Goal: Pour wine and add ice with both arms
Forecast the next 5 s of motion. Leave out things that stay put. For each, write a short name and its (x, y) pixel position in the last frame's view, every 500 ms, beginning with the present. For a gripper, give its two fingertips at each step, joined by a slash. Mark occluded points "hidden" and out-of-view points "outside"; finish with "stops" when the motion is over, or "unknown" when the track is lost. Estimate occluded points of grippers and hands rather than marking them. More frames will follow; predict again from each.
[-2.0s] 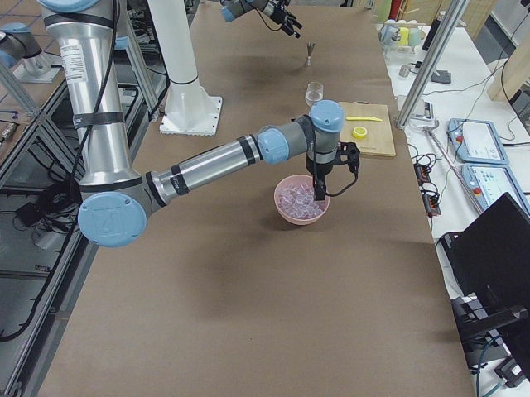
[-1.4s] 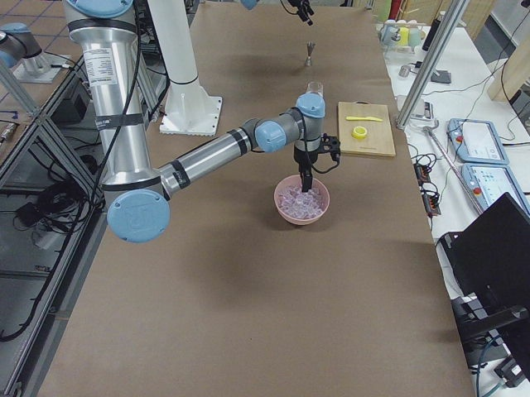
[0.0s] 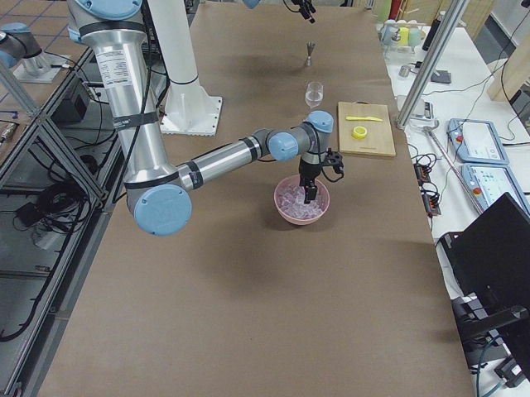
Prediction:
clear ice cube: (305, 203) (305, 203) (305, 203) (305, 203) (304, 199) (309, 186) (321, 158) (324, 132) (325, 115) hidden hidden
robot's left gripper: (312, 15)/(311, 24) (313, 14)/(312, 24) (313, 14)/(312, 24) (313, 14)/(312, 24) (313, 14)/(312, 23) (314, 13)/(313, 22) (322, 5)/(321, 16) (330, 2)/(326, 14) (331, 1)/(328, 13) outside/(323, 11) outside/(323, 10)
robot's right gripper: (302, 188)/(307, 204) (302, 191)/(306, 205) (301, 193)/(305, 206) (300, 193)/(303, 205) (299, 196)/(300, 201) (304, 185)/(306, 190) (319, 155)/(320, 160) (324, 132)/(326, 138) (322, 106)/(322, 111) (321, 92)/(321, 97) (326, 74)/(326, 80)

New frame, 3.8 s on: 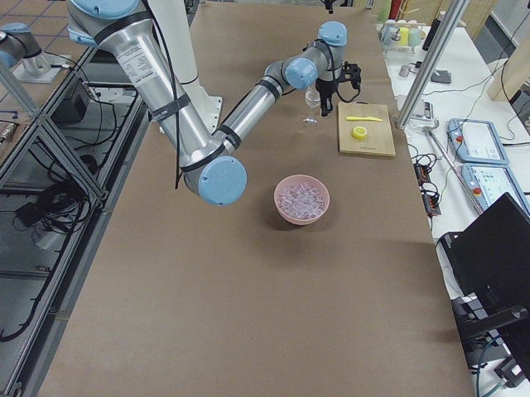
clear ice cube: (325, 115) hidden hidden hidden hidden hidden hidden hidden (314, 100) hidden hidden
robot's left gripper: (332, 3)/(328, 15) (326, 0)/(324, 12) outside/(323, 10) outside/(323, 10) outside/(323, 10) outside/(324, 10) outside/(324, 10) outside/(325, 9) outside outside outside
robot's right gripper: (323, 113)/(324, 119) (320, 97)/(321, 102) (325, 80)/(325, 86) (323, 73)/(324, 79) (319, 76)/(319, 81) (320, 77)/(319, 83) (320, 77)/(320, 84) (321, 67)/(320, 87) (327, 83)/(327, 103) (333, 129)/(337, 149) (331, 185)/(337, 208)

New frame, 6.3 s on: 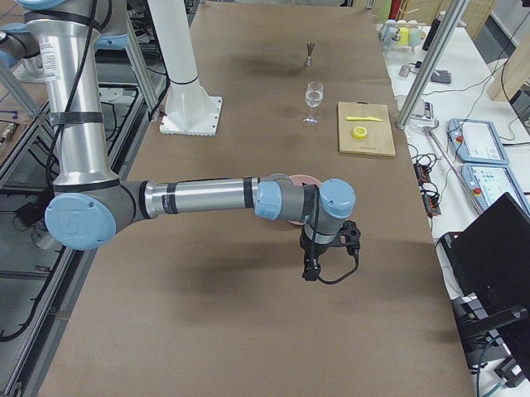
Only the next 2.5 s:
robot's right gripper: (303, 249)/(305, 278) (304, 253)/(305, 283) (303, 261)/(301, 293) (300, 263)/(296, 296) (302, 261)/(298, 293) (305, 255)/(302, 287)

